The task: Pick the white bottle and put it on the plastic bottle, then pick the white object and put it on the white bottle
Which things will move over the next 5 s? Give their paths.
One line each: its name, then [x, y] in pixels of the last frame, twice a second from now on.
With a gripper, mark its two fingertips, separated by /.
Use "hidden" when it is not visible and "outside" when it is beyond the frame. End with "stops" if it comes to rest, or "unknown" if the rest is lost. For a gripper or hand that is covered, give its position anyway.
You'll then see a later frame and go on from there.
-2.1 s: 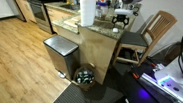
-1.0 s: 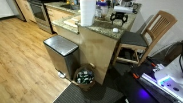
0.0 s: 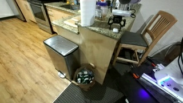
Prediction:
small white earbud case: [116, 30] [115, 30] [115, 30] [114, 30] [114, 24] [116, 17] hidden hidden hidden hidden hidden
gripper: [119, 30]/[110, 29] [119, 31]/[110, 30] [117, 31]/[112, 30] [116, 30]/[112, 29] [116, 24]/[111, 23] [119, 16]/[114, 15] outside outside outside outside outside

